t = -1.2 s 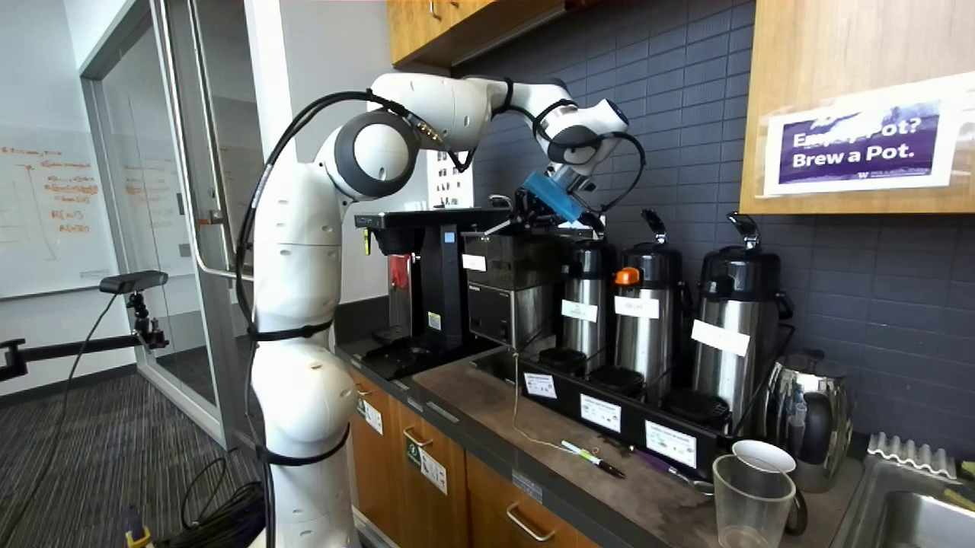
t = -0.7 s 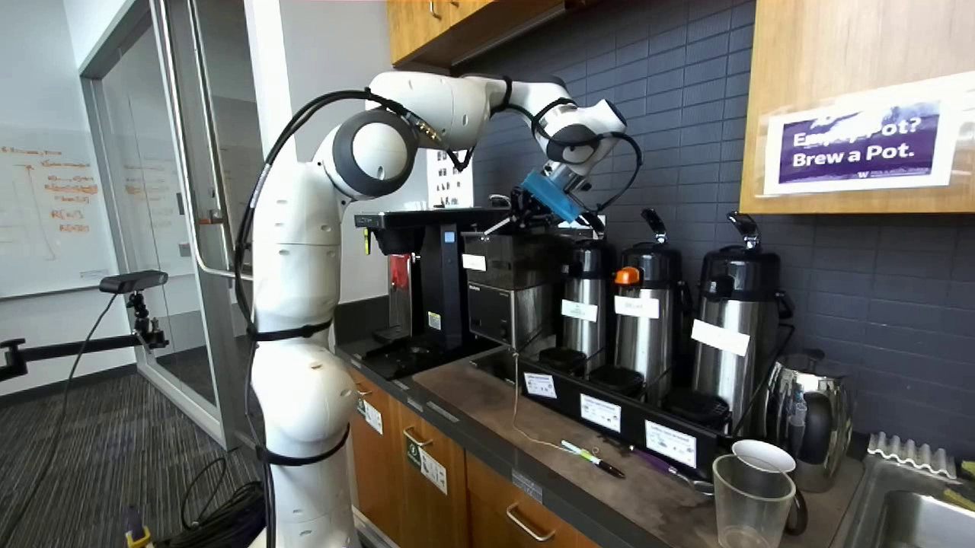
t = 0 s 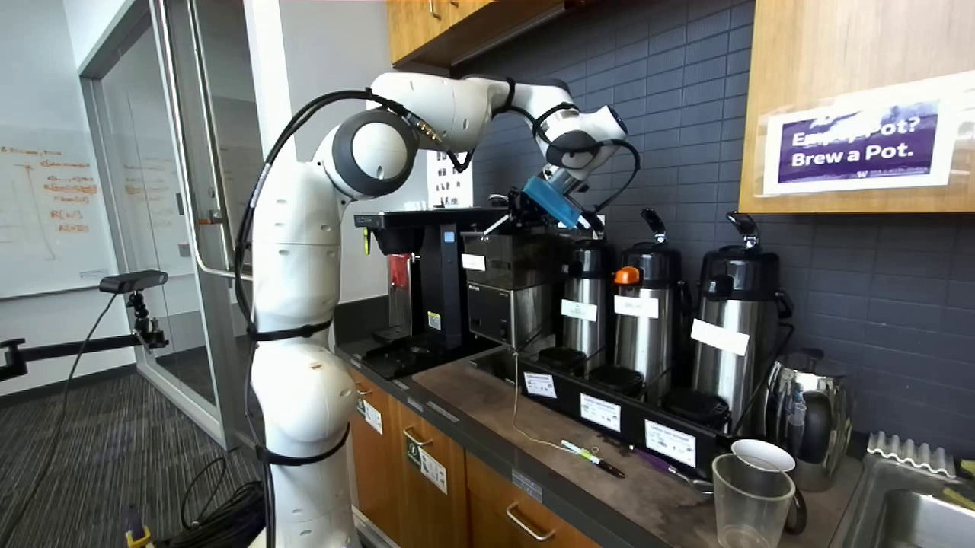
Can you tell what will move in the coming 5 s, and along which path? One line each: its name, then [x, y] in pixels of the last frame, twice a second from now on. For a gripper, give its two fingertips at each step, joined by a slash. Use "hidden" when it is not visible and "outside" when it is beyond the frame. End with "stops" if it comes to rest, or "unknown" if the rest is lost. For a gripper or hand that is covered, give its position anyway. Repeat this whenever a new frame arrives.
slim marker pen: [501, 222] [501, 222] [499, 221] [496, 222] [491, 224] [480, 225] [467, 225] [454, 220] [439, 220] [447, 238] [472, 265]
glass door with metal frame: [210, 221] [210, 221] [209, 221] [206, 221] [200, 221] [183, 224] stops
gripper: [507, 229]/[506, 229] [505, 229]/[505, 229] [503, 228]/[503, 228] [503, 234]/[502, 234] [499, 235]/[498, 234] [481, 236]/[480, 235] [456, 235]/[455, 235] [444, 233]/[444, 232] [428, 228]/[428, 228] [438, 253]/[438, 253] [466, 280]/[466, 280]

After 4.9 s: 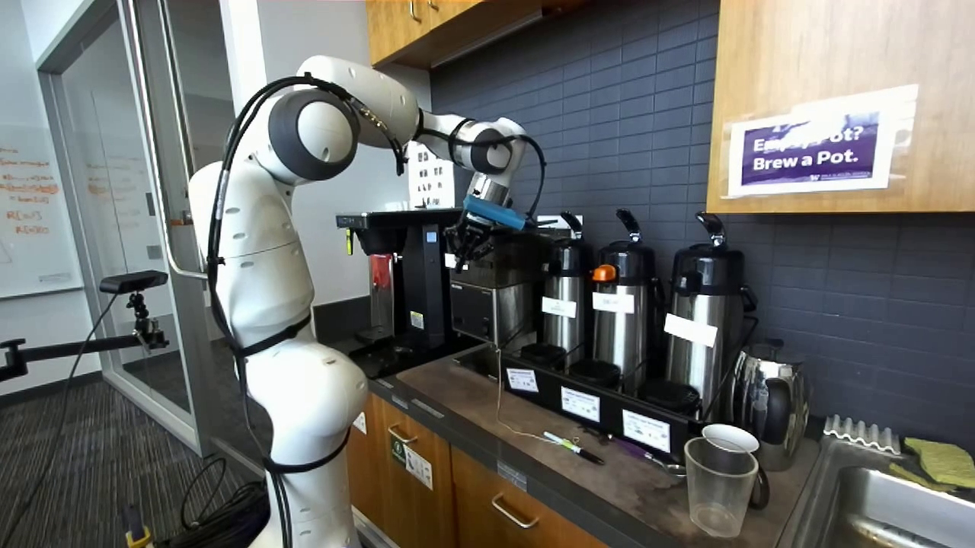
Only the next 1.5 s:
slim marker pen: [462, 257] [499, 286] [515, 323] [509, 338]
glass door with metal frame: [183, 224] [186, 224] [193, 224] [229, 221]
gripper: [457, 274]/[456, 274] [498, 300]/[498, 300] [515, 335]/[514, 334] [517, 354]/[505, 349]

